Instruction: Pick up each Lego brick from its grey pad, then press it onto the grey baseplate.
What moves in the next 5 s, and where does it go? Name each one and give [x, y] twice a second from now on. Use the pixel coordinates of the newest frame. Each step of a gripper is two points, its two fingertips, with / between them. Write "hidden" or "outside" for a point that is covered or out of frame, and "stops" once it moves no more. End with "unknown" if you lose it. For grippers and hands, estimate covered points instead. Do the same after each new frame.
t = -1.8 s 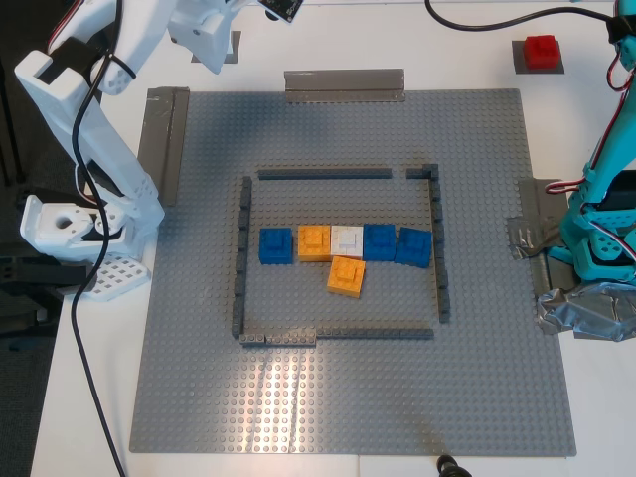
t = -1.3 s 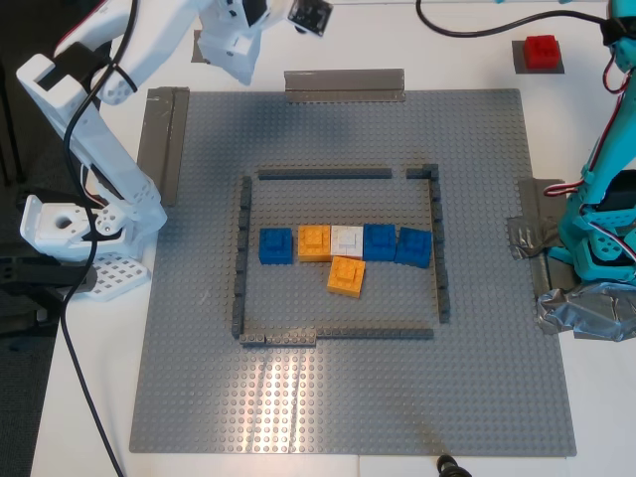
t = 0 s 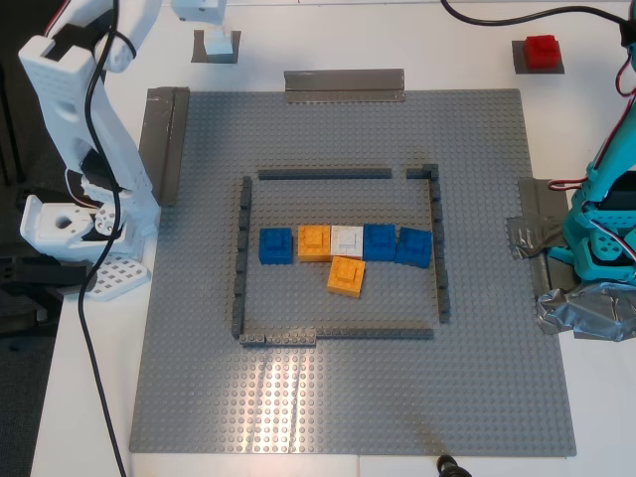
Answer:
white Lego brick: [218, 39] [218, 39] [218, 39] [218, 39] [218, 39] [219, 37] [218, 32] [234, 20] [261, 70] [290, 131] [321, 182]
red Lego brick: [542, 52] [542, 52] [542, 52] [542, 52] [542, 52] [542, 52] [542, 52] [542, 53] [541, 56] [529, 46] [512, 34]
robot's left gripper: outside [586, 13]/[586, 12] [550, 27]/[545, 16] [543, 40]/[532, 18] [548, 38]/[539, 15] [544, 50]/[536, 29] [547, 47]/[539, 25] [547, 56]/[541, 42] [547, 55]/[545, 49] [536, 48]/[533, 42] [524, 29]/[519, 22]
robot's right gripper: [221, 24]/[221, 23] [216, 20]/[217, 19] [218, 35]/[219, 16] [217, 39]/[218, 23] [217, 40]/[218, 25] [219, 41]/[219, 32] [218, 34]/[219, 27] [233, 18]/[236, 9] [254, 68]/[260, 59] [268, 143]/[278, 139] [309, 180]/[319, 178]

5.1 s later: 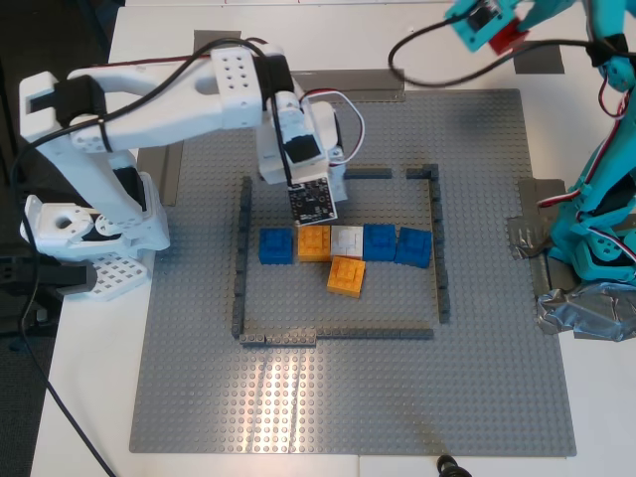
white Lego brick: [329, 186] [347, 204] [338, 210] [342, 210] [346, 210] stops
red Lego brick: [507, 33] hidden hidden hidden hidden [418, 287] [382, 304] [357, 313] [346, 313] [340, 312] [340, 313]
robot's left gripper: [515, 30]/[510, 23] [464, 52]/[457, 45] [449, 84]/[441, 78] [432, 155]/[423, 152] [423, 214]/[413, 213] [432, 276]/[423, 278] [379, 297]/[369, 298] [360, 308]/[350, 308] [343, 306]/[333, 305] [339, 307]/[329, 306] [337, 307]/[327, 306]
robot's right gripper: [317, 182]/[327, 180] [336, 199]/[346, 198] [327, 208]/[337, 208] [331, 212]/[342, 211] [333, 215]/[360, 213] [321, 197]/[348, 193] [287, 151]/[287, 151] [254, 103]/[254, 102] [238, 89]/[239, 88] [232, 78]/[233, 78] [226, 91]/[227, 91]

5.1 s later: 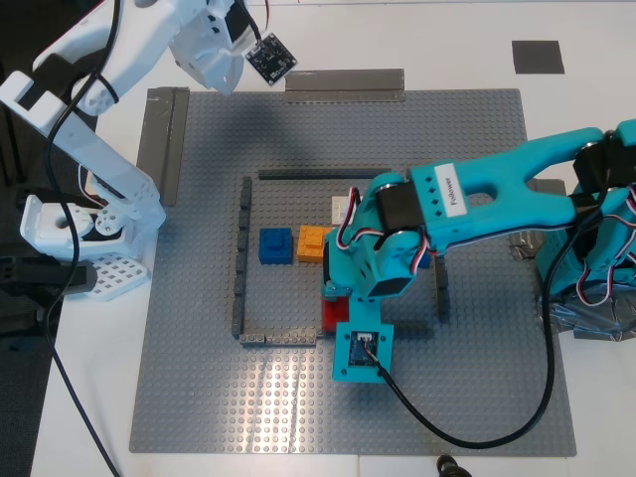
red Lego brick: [340, 313] [343, 309] [343, 304] [350, 305] [352, 306] [348, 306] stops
robot's left gripper: [338, 308]/[328, 307] [341, 305]/[331, 304] [340, 301]/[331, 300] [340, 301]/[331, 300] [350, 304]/[340, 303] [344, 305]/[335, 304] [345, 305]/[334, 304] [345, 310]/[323, 308] [352, 296]/[328, 293] [398, 112]/[396, 110] [537, 25]/[537, 24]

